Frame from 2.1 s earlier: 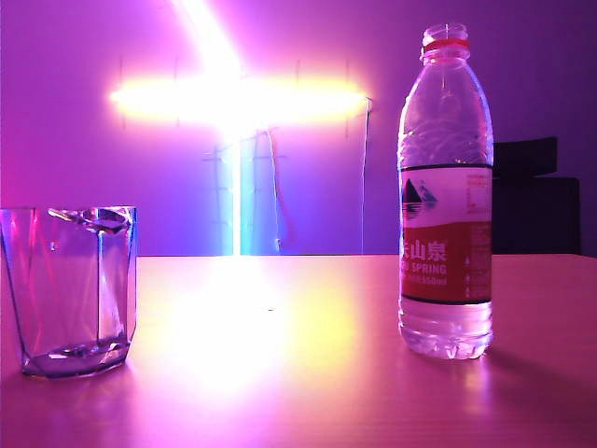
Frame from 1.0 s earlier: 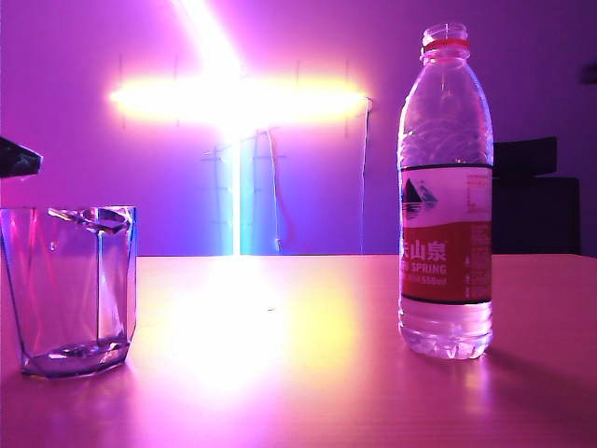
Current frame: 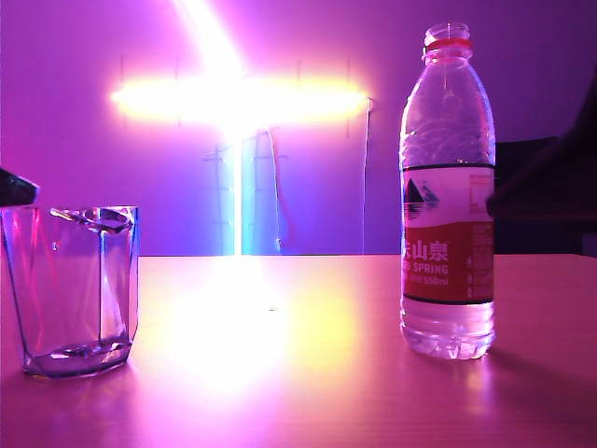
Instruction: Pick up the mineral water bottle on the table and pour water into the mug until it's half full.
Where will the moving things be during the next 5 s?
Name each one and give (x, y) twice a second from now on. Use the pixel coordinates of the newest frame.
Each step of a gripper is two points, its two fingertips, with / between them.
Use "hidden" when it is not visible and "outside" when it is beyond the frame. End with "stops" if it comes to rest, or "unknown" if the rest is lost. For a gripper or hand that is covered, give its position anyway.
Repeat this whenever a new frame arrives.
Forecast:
clear water bottle with red label: (446, 201) (446, 201) (443, 200) (439, 200) (421, 183) (350, 158) (251, 166) (222, 180) (222, 181) (221, 179) (223, 175)
robot's left gripper: (47, 226)/(47, 226) (35, 226)/(35, 226) (35, 226)/(35, 226) (35, 226)/(35, 226) (34, 226)/(34, 226) outside stops
robot's right gripper: (500, 202)/(571, 220) (429, 221)/(500, 228) (390, 219)/(458, 226) (393, 229)/(443, 233) (400, 228)/(433, 230) (324, 173)/(352, 165) (248, 220)/(268, 196) (241, 226)/(250, 192) (262, 219)/(260, 183) (256, 210)/(249, 172) (262, 196)/(253, 158)

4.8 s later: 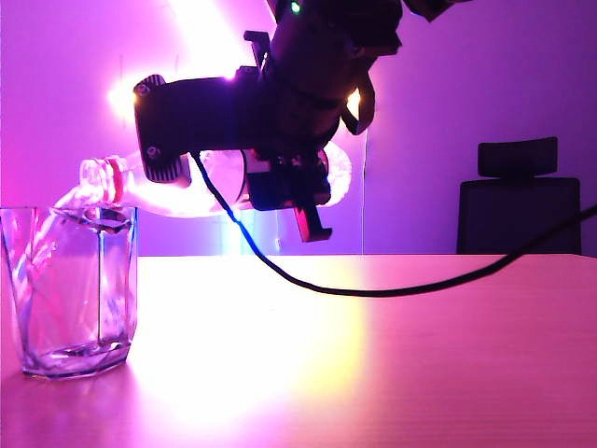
clear water bottle with red label: (220, 177) (225, 173) (230, 170) (232, 167) (238, 168) (255, 131) (357, 166) (398, 190) (402, 198) stops
robot's right gripper: (261, 203)/(252, 165) (265, 194)/(256, 156) (270, 192)/(260, 154) (271, 191)/(262, 153) (270, 200)/(270, 164) (259, 169)/(285, 146) (345, 204)/(377, 207) (366, 216)/(398, 220) (368, 225)/(407, 229) (357, 220)/(424, 229) (406, 199)/(475, 215)

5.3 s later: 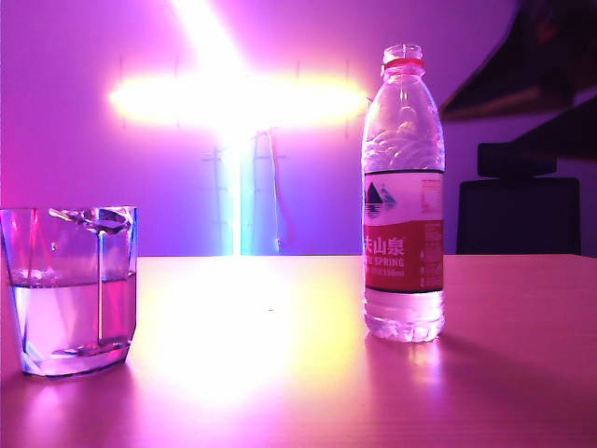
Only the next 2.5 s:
robot's right gripper: (449, 107)/(517, 142) (595, 34)/outside outside outside outside outside

